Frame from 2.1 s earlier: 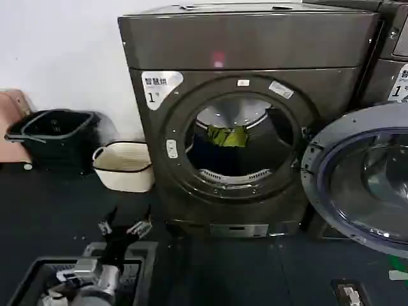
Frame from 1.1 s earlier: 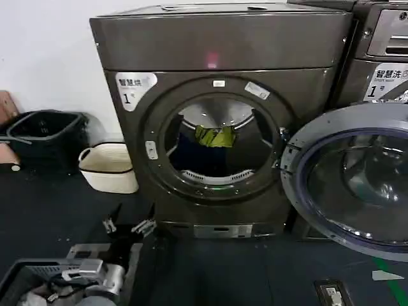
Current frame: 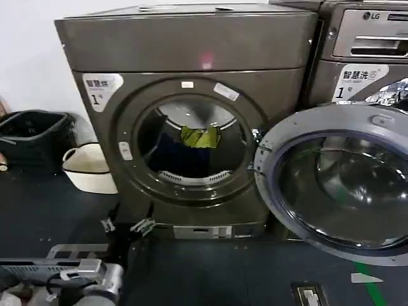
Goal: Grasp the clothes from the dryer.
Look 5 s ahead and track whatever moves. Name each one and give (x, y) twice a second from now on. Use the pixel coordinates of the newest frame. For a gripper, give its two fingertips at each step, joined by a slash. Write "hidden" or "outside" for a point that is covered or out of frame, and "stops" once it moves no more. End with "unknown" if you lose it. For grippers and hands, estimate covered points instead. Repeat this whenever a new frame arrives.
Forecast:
dark navy garment: (180, 157) (171, 158) (167, 159) (166, 160) (165, 168) (161, 175) (158, 180) stops
robot's left gripper: (126, 197)/(152, 196) (126, 195)/(151, 194) (127, 192)/(153, 192) (129, 190)/(154, 190) (129, 190)/(155, 190) (129, 189)/(155, 189) (133, 184)/(158, 184) (143, 166)/(166, 166) (153, 142)/(173, 142) (170, 133)/(187, 137) (195, 154)/(204, 168)

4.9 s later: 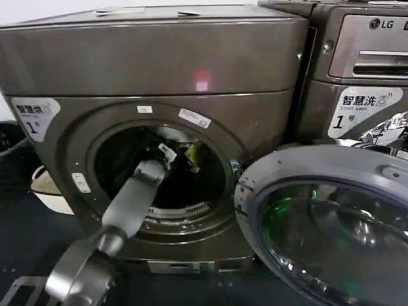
dark navy garment: (159, 180) (159, 180) (159, 182) (158, 183) (157, 183) (157, 182) (162, 181) (170, 179) (177, 174) (179, 166) (176, 164)
robot's left gripper: (194, 148)/(205, 160) (177, 173)/(179, 189) (166, 181)/(165, 197) (163, 186)/(162, 203) (161, 197)/(161, 197) (162, 194)/(162, 194) (166, 190)/(166, 190) (183, 172)/(183, 172) (190, 152)/(190, 152) (180, 127)/(180, 127) (167, 132)/(167, 132)

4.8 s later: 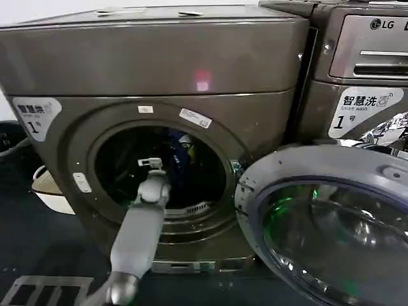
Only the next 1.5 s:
robot's left gripper: (169, 128)/(169, 128) (165, 134)/(165, 134) (163, 134)/(163, 134) unknown

